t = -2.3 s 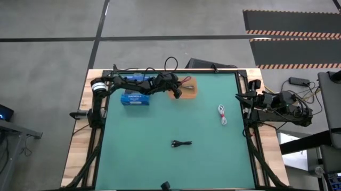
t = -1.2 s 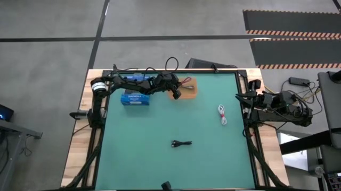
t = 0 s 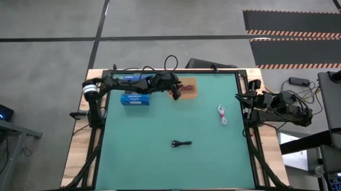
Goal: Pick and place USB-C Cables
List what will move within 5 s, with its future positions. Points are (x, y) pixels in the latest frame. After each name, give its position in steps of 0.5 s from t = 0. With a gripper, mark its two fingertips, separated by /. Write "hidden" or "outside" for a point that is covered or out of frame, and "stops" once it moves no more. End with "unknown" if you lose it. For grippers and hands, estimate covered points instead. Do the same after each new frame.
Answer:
black coiled cable: (181, 143) (181, 143) (181, 143) (181, 143) (181, 143) (181, 143) (181, 143) (181, 143) (181, 144) (183, 135) (175, 121)
robot's left gripper: (182, 83)/(183, 85) (187, 111)/(188, 114) (181, 136)/(181, 139) (183, 142)/(184, 145) (182, 143)/(183, 146) (182, 142)/(183, 147) (181, 141)/(182, 147) (182, 141)/(183, 147) (182, 144)/(182, 145) (182, 135)/(182, 137) (177, 118)/(177, 120)
robot's right gripper: (236, 96)/(236, 95) (236, 96)/(236, 95) (237, 95)/(237, 94) (235, 96)/(235, 95) (234, 96)/(234, 95) (234, 96)/(234, 95) (234, 96)/(234, 95) (234, 96)/(234, 96) (234, 97)/(234, 96) (227, 99)/(227, 98) (208, 103)/(208, 102)

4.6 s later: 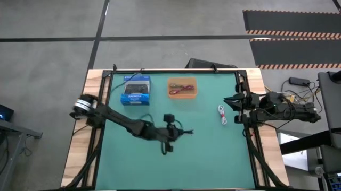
black coiled cable: (183, 133) (173, 118) (170, 116) (170, 116) (170, 116) (170, 111) (170, 111) (172, 112) (173, 112) (176, 110) hidden
robot's left gripper: (183, 132)/(183, 134) (175, 116)/(175, 119) (173, 115)/(173, 117) (173, 115)/(173, 117) (173, 114)/(173, 117) (172, 109)/(173, 112) (172, 109)/(172, 111) (172, 109)/(173, 112) (171, 108)/(173, 116) (164, 108)/(165, 116) (160, 101)/(163, 109)
robot's right gripper: (223, 100)/(223, 99) (205, 104)/(205, 103) (194, 108)/(194, 107) (187, 110)/(187, 110) (182, 112)/(181, 107) (178, 113)/(176, 105) (174, 109)/(174, 107) (174, 109)/(174, 108) (173, 109)/(173, 109) (173, 99)/(173, 99) (175, 84)/(175, 84)

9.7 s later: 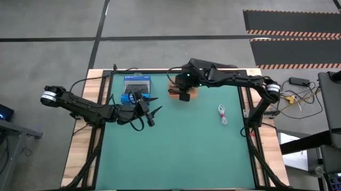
robot's right gripper: (175, 85)/(175, 83) (168, 86)/(168, 86) (166, 86)/(166, 86) (167, 87)/(167, 87) (170, 88)/(170, 88) (170, 87)/(170, 87) (169, 89)/(169, 89) (172, 88)/(172, 88) (188, 105)/(188, 105) (210, 108)/(210, 108) (217, 108)/(218, 107)

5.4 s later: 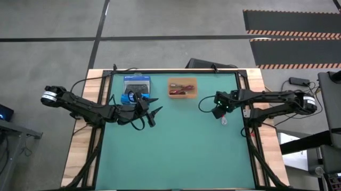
white coiled cable with red tie: (222, 115) (223, 115) (219, 111) (207, 107) (199, 110) (191, 116) (184, 112) (181, 107) (186, 110) (189, 112) (190, 114)
robot's left gripper: (159, 99)/(162, 106) (159, 99)/(162, 106) (159, 99)/(162, 106) (159, 99)/(162, 106) (159, 99)/(162, 106) (159, 99)/(162, 106) (159, 99)/(162, 106) (163, 103)/(165, 110) (174, 111)/(175, 119) (185, 110)/(186, 118) (191, 113)/(192, 118)
robot's right gripper: (217, 111)/(221, 109) (215, 114)/(219, 112) (213, 111)/(214, 110) (201, 107)/(202, 106) (196, 112)/(196, 111) (191, 115)/(191, 114) (186, 112)/(186, 111) (181, 103)/(181, 102) (187, 107)/(187, 107) (189, 110)/(188, 109) (189, 112)/(189, 111)

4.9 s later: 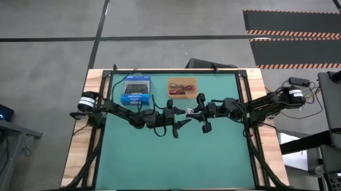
white coiled cable with red tie: (190, 114) (190, 114) (189, 109) (186, 97) (187, 88) (187, 85) (183, 85) stops
robot's left gripper: (190, 112)/(192, 119) (191, 116)/(191, 117) (188, 114)/(188, 115) (178, 100)/(178, 100) (182, 90)/(182, 91) (185, 83)/(185, 84) (180, 81)/(180, 82) stops
robot's right gripper: (189, 112)/(189, 111) (191, 113)/(190, 109) (200, 109)/(199, 101) (210, 104)/(210, 97) (213, 105)/(213, 98) (220, 104)/(220, 98) stops

